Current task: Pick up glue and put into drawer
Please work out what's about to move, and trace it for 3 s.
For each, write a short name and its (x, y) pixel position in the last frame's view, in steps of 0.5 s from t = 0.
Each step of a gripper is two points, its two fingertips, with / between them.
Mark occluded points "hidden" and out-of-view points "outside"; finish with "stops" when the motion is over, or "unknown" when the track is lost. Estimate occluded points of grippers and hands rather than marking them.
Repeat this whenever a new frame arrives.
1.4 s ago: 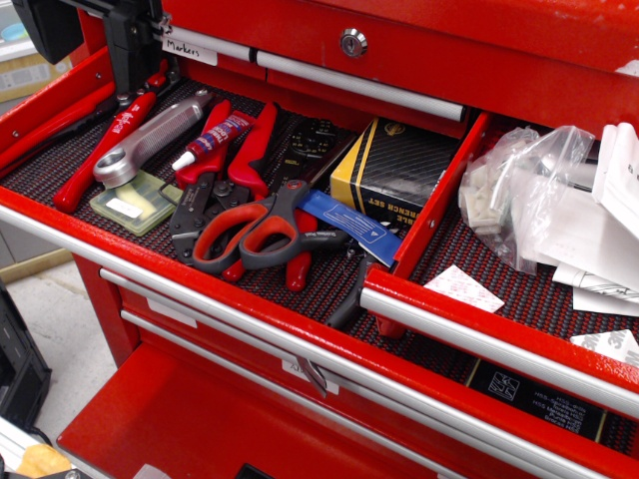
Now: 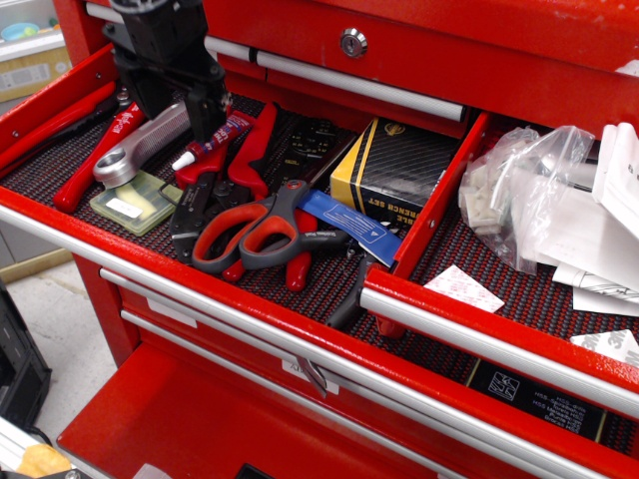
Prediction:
red glue tube with white cap: (215, 139) (215, 139) (221, 142) (239, 144) (337, 99) (470, 83) (494, 133)
black robot gripper: (154, 119)/(205, 142) (165, 141)/(212, 164) (182, 158)/(212, 174) (202, 162)/(223, 176) (305, 118)/(334, 132) (441, 103)/(485, 124) (466, 122)/(530, 148)

